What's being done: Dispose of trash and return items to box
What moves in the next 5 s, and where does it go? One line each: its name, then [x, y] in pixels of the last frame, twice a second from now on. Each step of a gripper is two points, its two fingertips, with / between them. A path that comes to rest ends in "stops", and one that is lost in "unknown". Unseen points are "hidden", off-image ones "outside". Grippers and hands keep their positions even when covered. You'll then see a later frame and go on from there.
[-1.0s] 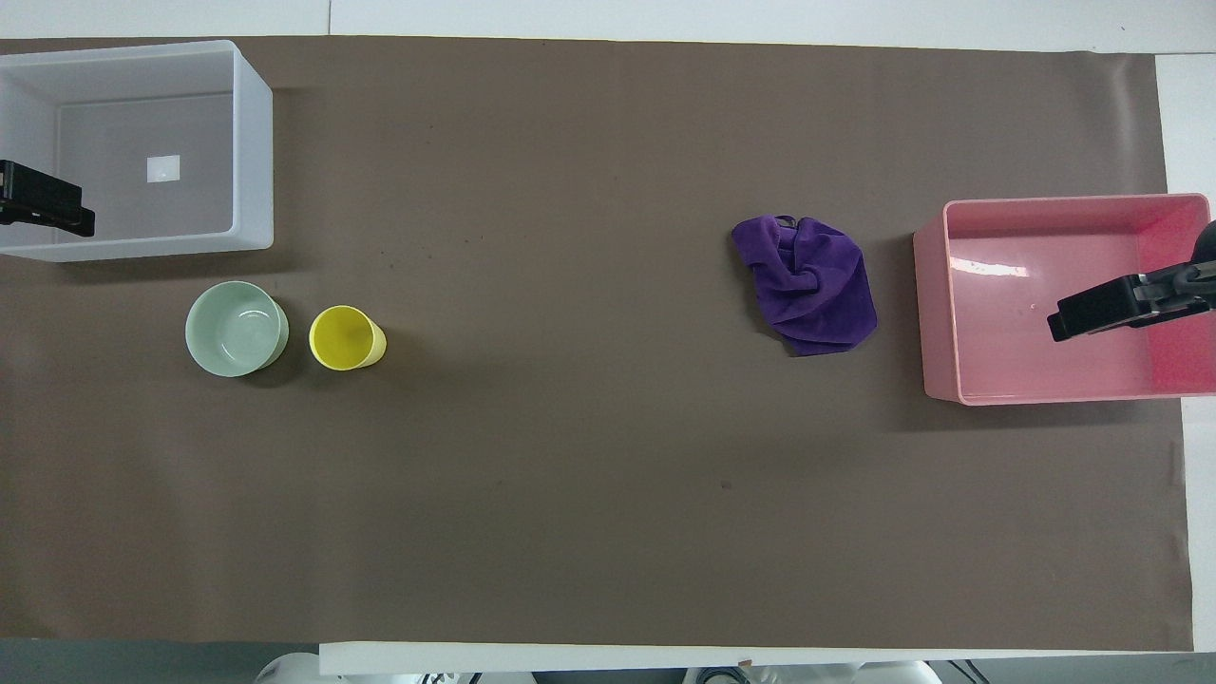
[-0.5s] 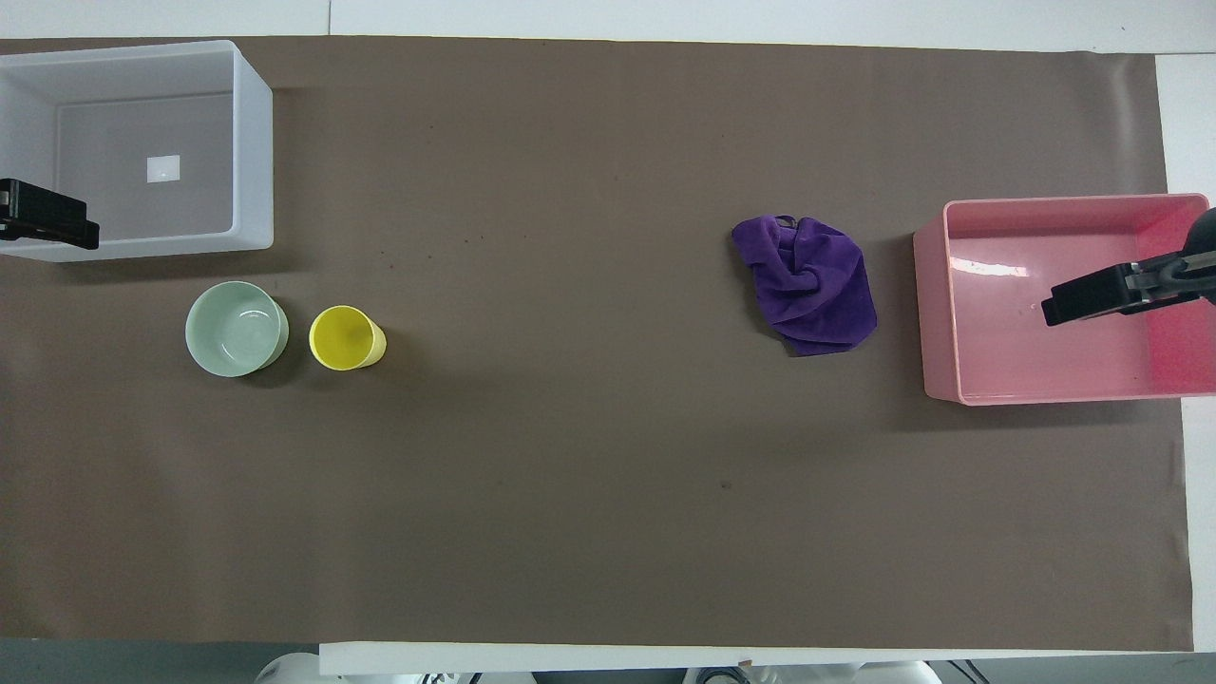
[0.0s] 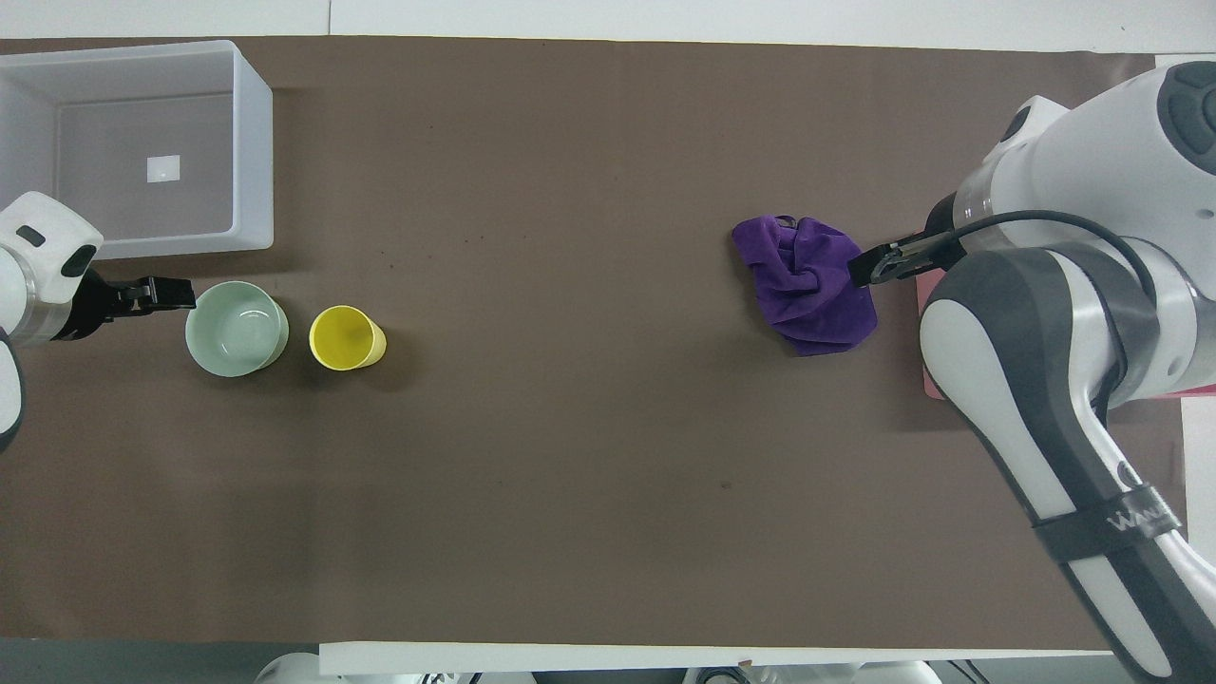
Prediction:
pale green bowl: [236, 329] [236, 329] [238, 326] [235, 314] [187, 298] [157, 232] [168, 145] [177, 143] stops
purple cloth: [806, 285] [806, 285] [805, 285] [805, 283] [816, 285] [888, 281] [1012, 285] [1063, 313] [1027, 322] [999, 335] [999, 336]
left gripper: [190, 283]/[194, 306] [242, 311]/[244, 328] [228, 311]/[230, 327] [202, 305]/[205, 320] [142, 285]/[145, 305] [109, 230]/[113, 250] [125, 144]/[129, 163] [102, 107]/[116, 134] [144, 210]/[156, 240] [308, 312]/[310, 335] [339, 321]/[343, 338]
right gripper: [851, 262]/[857, 283] [778, 281]/[788, 298] [777, 283]/[786, 299] [774, 281]/[782, 294] [794, 271]/[801, 285] [893, 263]/[898, 278] [1056, 261]/[1059, 279] [1110, 289]/[1114, 308] [1066, 307]/[1070, 325] [1008, 308]/[1012, 328] [980, 296]/[986, 325]

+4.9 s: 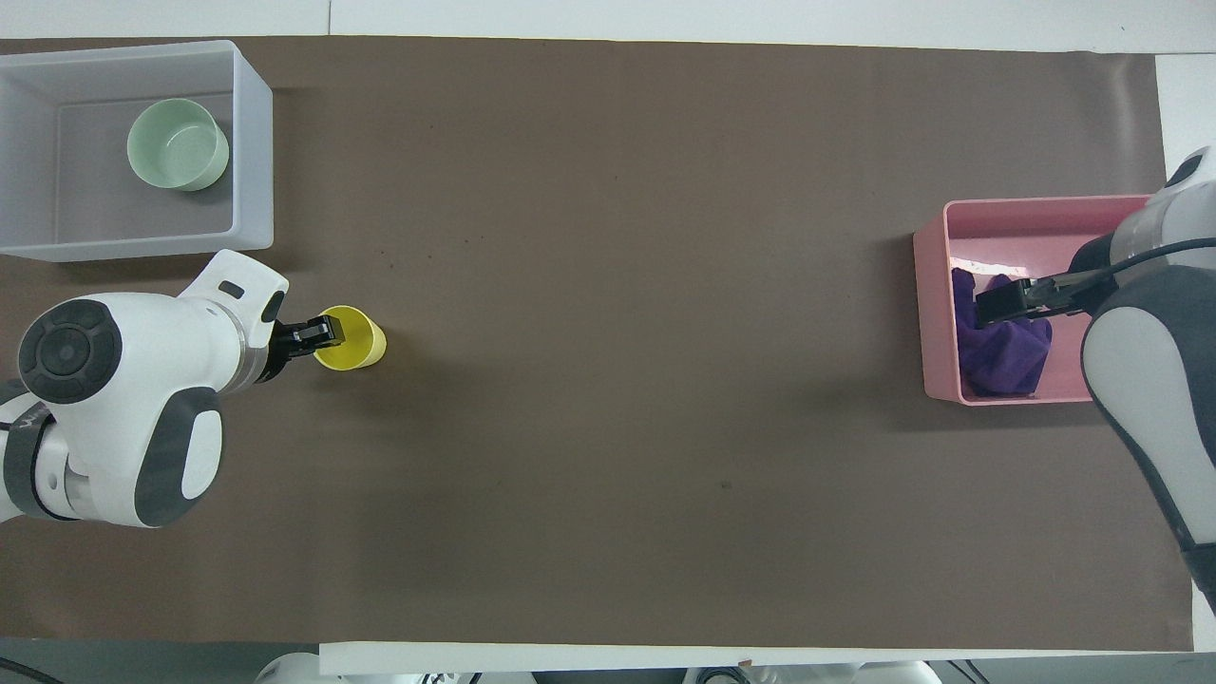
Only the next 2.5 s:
yellow cup: [346, 338] [346, 321] [238, 206] [138, 145] [164, 140] [161, 144]
left gripper: [340, 325]/[344, 342] [336, 310]/[340, 325] [206, 194]/[210, 219] [106, 135]/[111, 156] [137, 130]/[142, 151] [139, 141]/[146, 169]
right gripper: [975, 296]/[980, 325] [995, 295]/[1003, 325] [1049, 293]/[1053, 319] [1044, 277]/[1049, 304] [1034, 276]/[1039, 302] [1034, 276]/[1039, 302]

